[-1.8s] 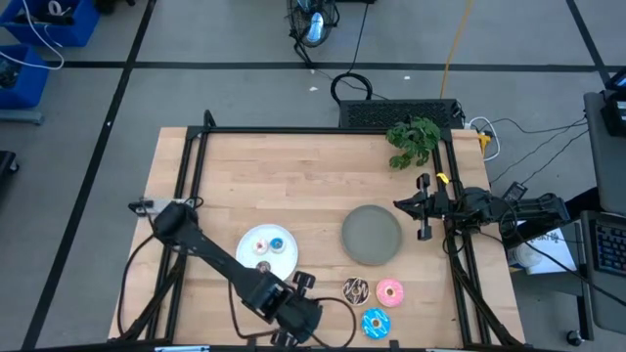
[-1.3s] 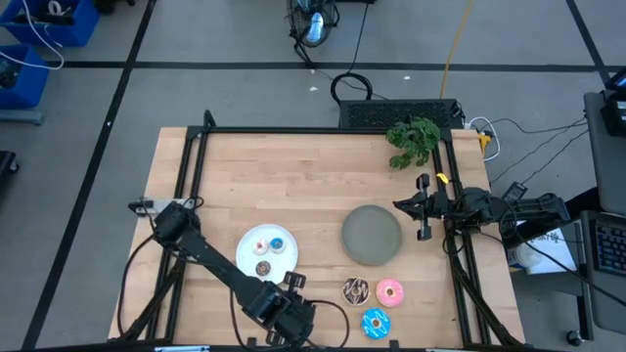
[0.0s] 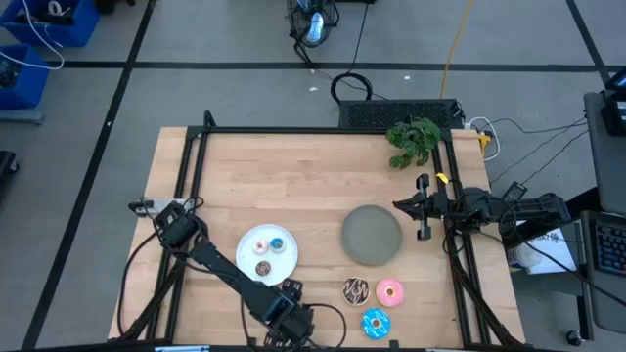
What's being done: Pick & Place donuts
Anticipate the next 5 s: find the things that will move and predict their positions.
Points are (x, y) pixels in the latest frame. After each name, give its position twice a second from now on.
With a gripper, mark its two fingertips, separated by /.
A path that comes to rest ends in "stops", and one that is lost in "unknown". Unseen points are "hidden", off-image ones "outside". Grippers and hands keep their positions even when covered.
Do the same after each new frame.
robot's left gripper: (296, 305)/(288, 329) (291, 304)/(283, 328) (294, 303)/(286, 327) (293, 307)/(287, 323) (302, 311)/(298, 321) (283, 263)/(281, 273) (286, 260)/(285, 269) (284, 261)/(284, 269) (283, 258)/(283, 266) (285, 254)/(284, 273) (282, 251)/(279, 273)

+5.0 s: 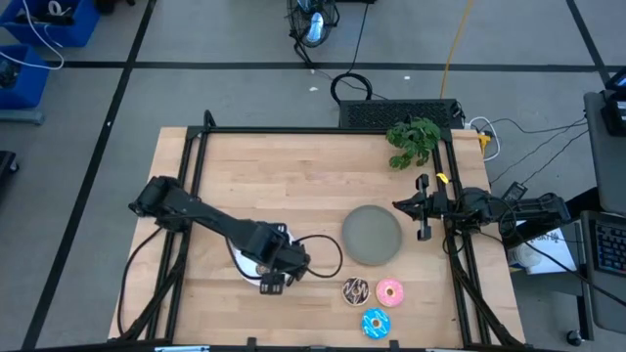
robot's left gripper: (282, 251)/(279, 273) (251, 240)/(251, 242) (245, 218)/(245, 218) (243, 210)/(243, 210) (249, 221)/(249, 221) (239, 218)/(239, 218) (243, 218)/(242, 221) (242, 215)/(242, 218) (242, 207)/(242, 210) stops
robot's right gripper: (393, 204)/(393, 204) (393, 205)/(393, 205) (395, 206)/(395, 206) (397, 205)/(397, 205) (396, 205)/(396, 205) (396, 203)/(396, 203) (396, 203)/(396, 203) (395, 198)/(395, 198) (387, 237)/(387, 237) (395, 272)/(395, 272) (396, 293)/(396, 293)

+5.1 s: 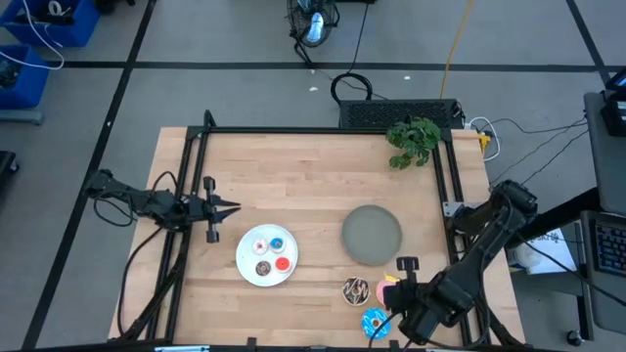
large pink donut: (389, 292) (389, 292) (389, 292) (389, 292) (389, 292) (389, 292) (388, 292) (381, 264) (372, 230) (370, 217) (372, 220)
robot's right gripper: (394, 296)/(394, 295) (394, 301)/(394, 287) (389, 298)/(389, 283) (392, 293)/(394, 279) (390, 295)/(391, 283) (390, 288)/(390, 287) (389, 286)/(389, 285) (388, 264)/(388, 264) (376, 217)/(376, 216) (363, 210)/(364, 209) (372, 215)/(372, 214)

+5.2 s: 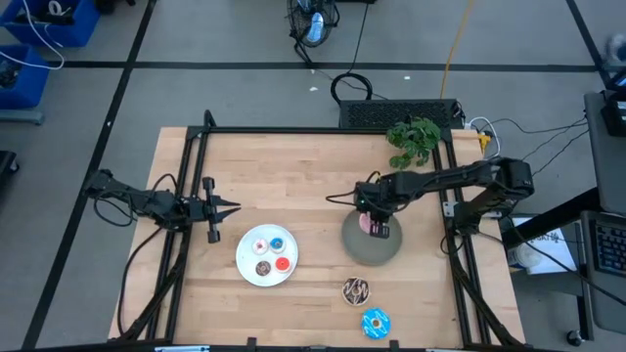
robot's right gripper: (371, 216)/(371, 215) (371, 218)/(372, 214) (369, 219)/(370, 209) (371, 219)/(372, 209) (358, 258)/(355, 252) (359, 267)/(358, 266) (361, 291)/(361, 291) (376, 309)/(376, 309) (359, 296)/(359, 296) (356, 291)/(356, 291) (363, 305)/(357, 295)

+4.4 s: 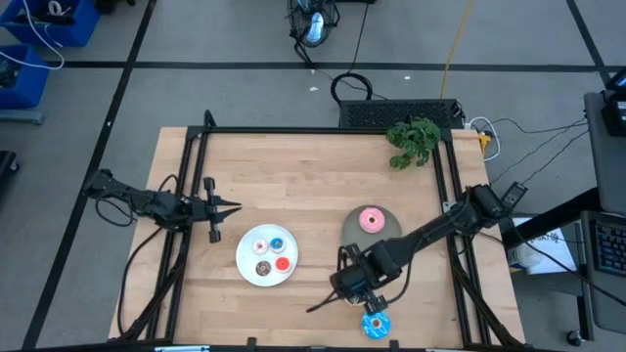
large chocolate donut with white stripes: (356, 290) (356, 290) (356, 290) (356, 290) (355, 290) (353, 278) (380, 250) hidden hidden hidden hidden
robot's right gripper: (353, 287)/(353, 287) (363, 303)/(358, 294) (363, 305)/(357, 294) (362, 303)/(356, 293) (357, 297)/(355, 294) (357, 281)/(357, 280) (384, 252)/(384, 252) (388, 248)/(388, 247) (389, 249)/(389, 248) (390, 257)/(390, 245) (382, 259)/(381, 247)

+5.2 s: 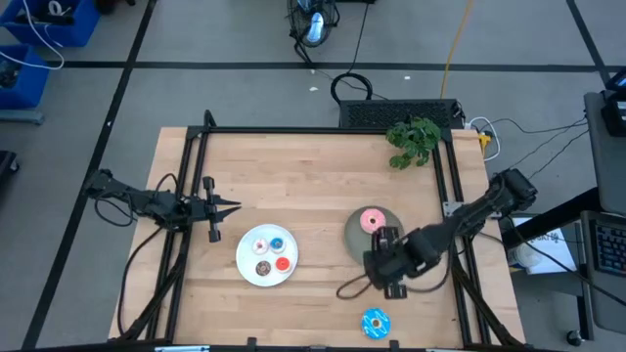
large blue donut: (376, 323) hidden hidden hidden hidden hidden hidden (372, 311) (364, 282) (359, 257) (360, 247)
robot's right gripper: (379, 269)/(378, 261) (370, 296)/(370, 295) (367, 322)/(367, 322) (372, 316)/(372, 316) (369, 314)/(368, 308) (376, 325)/(371, 307) (373, 323)/(368, 307) (371, 314)/(370, 310) (360, 280)/(360, 279) (352, 235)/(352, 234) (358, 241)/(358, 240)

